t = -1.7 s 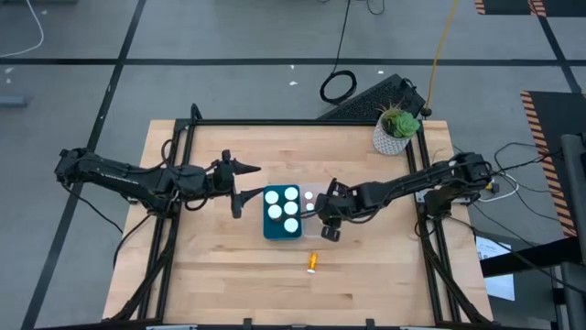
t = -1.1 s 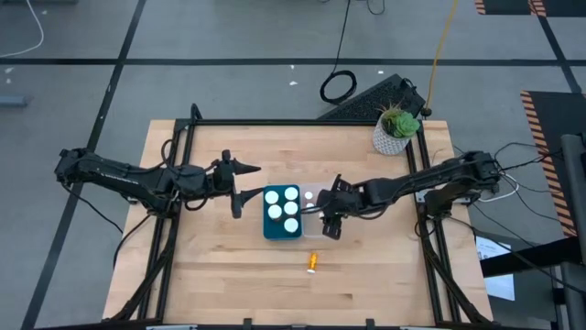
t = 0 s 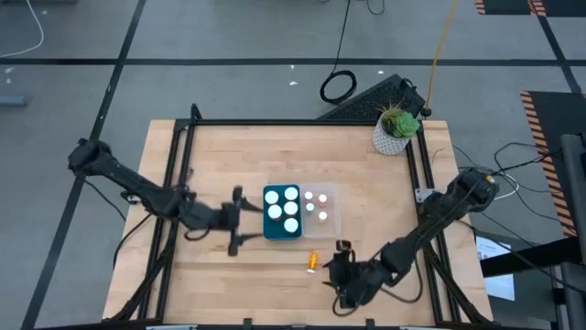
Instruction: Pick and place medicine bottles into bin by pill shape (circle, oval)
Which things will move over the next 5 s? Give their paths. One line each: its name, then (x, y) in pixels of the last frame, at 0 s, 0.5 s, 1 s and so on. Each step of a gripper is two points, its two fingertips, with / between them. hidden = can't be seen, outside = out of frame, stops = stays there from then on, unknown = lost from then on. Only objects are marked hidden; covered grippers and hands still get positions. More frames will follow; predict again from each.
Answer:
orange medicine bottle with white cap: (312, 262) (312, 262) (312, 262) (314, 262) (316, 262) (318, 262) (319, 262) (320, 261) (323, 260) stops
robot's left gripper: (268, 212)/(266, 233) (280, 257)/(278, 277) (301, 270)/(299, 281) (302, 273)/(302, 276) (302, 268)/(302, 270) (317, 271)/(317, 273) (301, 276)/(300, 278) (319, 266)/(318, 268) (309, 281)/(309, 283) (285, 276)/(285, 279) (264, 265)/(264, 268)
robot's right gripper: (322, 280)/(322, 266) (324, 287)/(325, 274) (329, 292)/(331, 279) (335, 300)/(337, 286) (334, 298)/(336, 285) (333, 292)/(336, 279) (329, 286)/(333, 274) (326, 283)/(330, 271) (330, 276)/(335, 265) (323, 276)/(330, 262) (321, 267)/(331, 253)

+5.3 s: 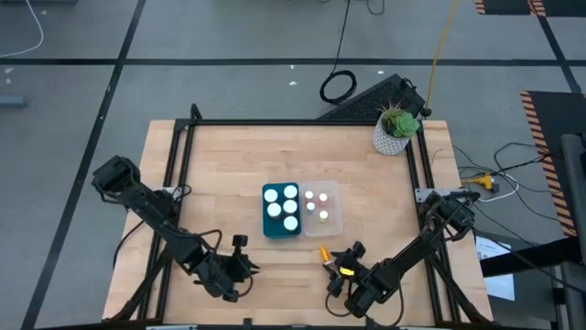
orange medicine bottle with white cap: (326, 255) (325, 257) (323, 259) (321, 260) (315, 254) (309, 248) (305, 245) (303, 244) (303, 244) (303, 244) (307, 238)
robot's left gripper: (260, 268)/(259, 271) (261, 273)/(260, 276) (270, 271)/(270, 274) (289, 263)/(286, 277) (304, 243)/(301, 262) (305, 242)/(302, 257) (304, 244)/(303, 251) (299, 235)/(299, 243) (300, 234)/(300, 242) (300, 238)/(300, 246) (291, 226)/(290, 246)
robot's right gripper: (324, 265)/(331, 254) (326, 263)/(331, 256) (327, 265)/(330, 258) (326, 268)/(328, 260) (323, 261)/(323, 253) (314, 254)/(314, 246) (313, 252)/(313, 243) (307, 245)/(311, 225) (305, 247)/(308, 233) (307, 247)/(308, 238) (311, 250)/(312, 241)

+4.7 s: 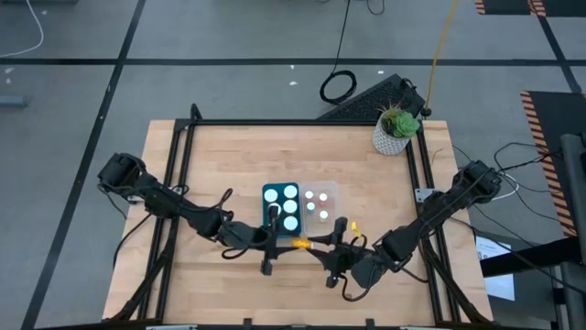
orange medicine bottle with white cap: (303, 244) (309, 234) (314, 220) (312, 211) (308, 210) (304, 210) (303, 210) (303, 215) (304, 221) (305, 223) (307, 225)
robot's left gripper: (300, 237)/(299, 247) (286, 225)/(285, 247) (277, 234)/(278, 255) (290, 217)/(294, 237) (299, 203)/(304, 219) (303, 206)/(306, 216) (302, 207)/(304, 213) (304, 214)/(306, 221) (305, 217)/(307, 224) (306, 219)/(308, 226) (297, 215)/(302, 234)
robot's right gripper: (307, 247)/(308, 239) (316, 241)/(317, 232) (318, 226)/(318, 219) (315, 213)/(316, 206) (313, 214)/(313, 207) (308, 213)/(309, 205) (307, 210)/(307, 200) (307, 222)/(306, 201) (310, 226)/(309, 214) (311, 227)/(310, 218) (311, 228)/(311, 219)

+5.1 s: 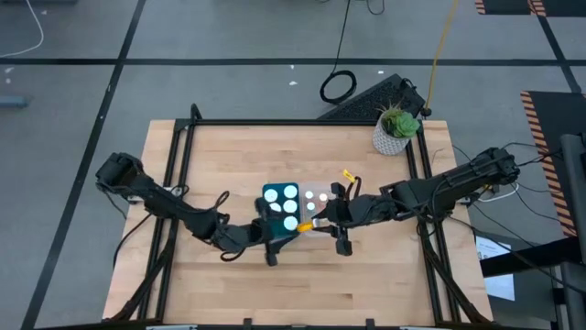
orange medicine bottle with white cap: (308, 225) (311, 218) (319, 208) (317, 214) hidden hidden hidden hidden hidden hidden hidden
robot's left gripper: (294, 215)/(298, 236) (278, 220)/(278, 239) (276, 221)/(276, 240) (277, 221)/(277, 239) (277, 221)/(277, 240) (277, 222)/(277, 240) (279, 222)/(279, 240) (279, 222)/(279, 240) (279, 222)/(279, 240) (279, 218)/(279, 237) (277, 212)/(278, 231)
robot's right gripper: (313, 228)/(312, 219) (315, 223)/(315, 216) (321, 210)/(323, 203) (319, 217)/(321, 210) (318, 221)/(320, 215) (314, 224)/(315, 217) (316, 228)/(316, 220) (315, 228)/(315, 219) (312, 226)/(312, 217) (314, 226)/(313, 216) (332, 229)/(330, 219)

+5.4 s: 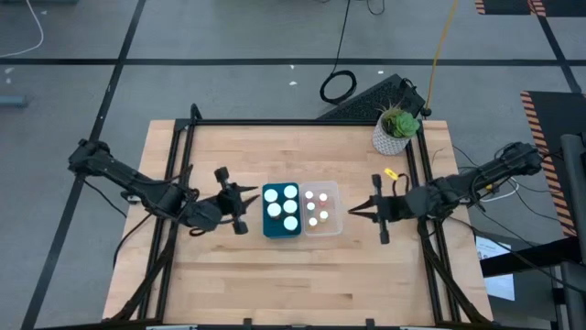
robot's left gripper: (259, 188)/(261, 195) (261, 203)/(262, 204) (248, 208)/(248, 208) (242, 210)/(242, 210) (239, 208)/(239, 208) (234, 201)/(234, 201) stops
robot's right gripper: (348, 212)/(348, 211) (361, 208)/(361, 208) (363, 217)/(363, 217) (362, 215)/(362, 215) (363, 212)/(363, 212) (363, 212)/(363, 212) (364, 213)/(364, 213) (370, 214)/(370, 214) (369, 208)/(369, 208) (367, 203)/(367, 203) (367, 203)/(367, 203)

